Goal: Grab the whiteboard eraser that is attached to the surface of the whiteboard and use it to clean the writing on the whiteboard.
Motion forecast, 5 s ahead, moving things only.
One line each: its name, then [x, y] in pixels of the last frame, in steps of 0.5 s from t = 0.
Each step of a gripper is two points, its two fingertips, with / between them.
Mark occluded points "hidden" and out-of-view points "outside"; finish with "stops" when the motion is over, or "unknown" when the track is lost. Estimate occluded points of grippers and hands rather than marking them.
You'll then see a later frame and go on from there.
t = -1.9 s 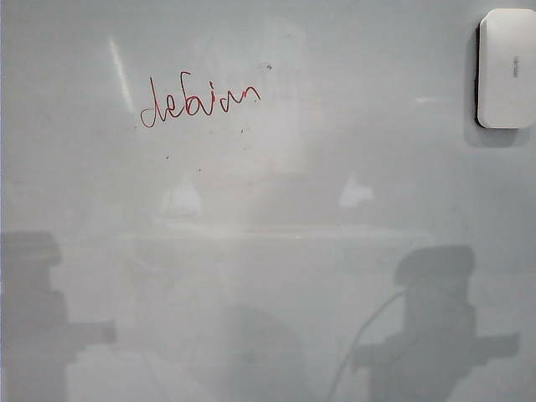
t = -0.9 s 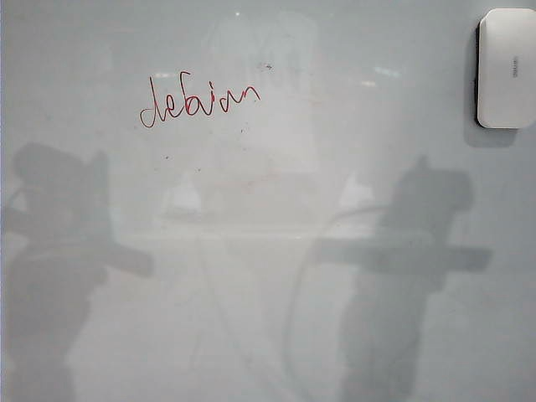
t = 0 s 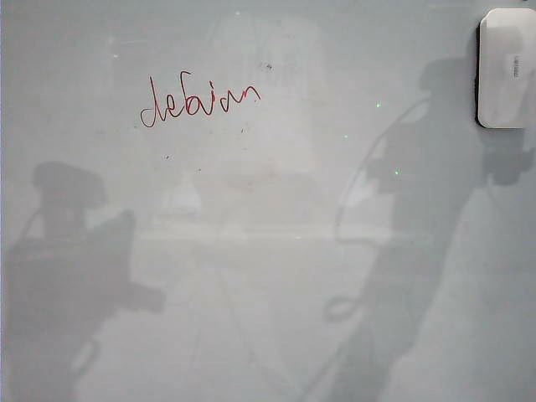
white whiteboard eraser: [508, 69] [508, 69] [508, 69] [509, 70] [491, 58] [347, 37] [242, 87] [118, 145] [210, 62] [360, 40] [481, 30]
robot's right gripper: outside [496, 33]/outside [489, 56]/outside [501, 52]/outside [487, 40]/[534, 39] [339, 6]/[386, 8] [232, 71]/[276, 67] [117, 126]/[162, 123] [205, 52]/[247, 41] outside outside

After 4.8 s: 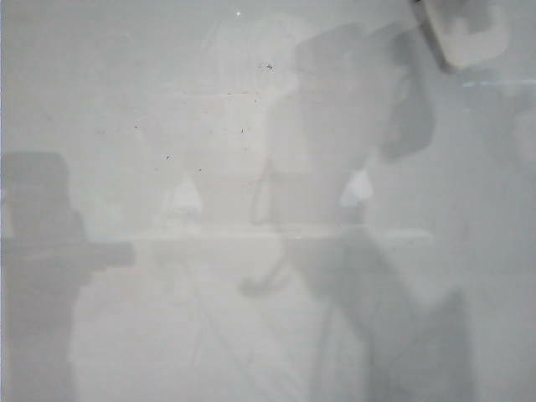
white whiteboard eraser: [459, 15] [516, 53] [496, 60] stops
robot's right gripper: outside [519, 15]/outside [486, 46]/[534, 39] outside outside outside [534, 55]/outside outside outside outside outside

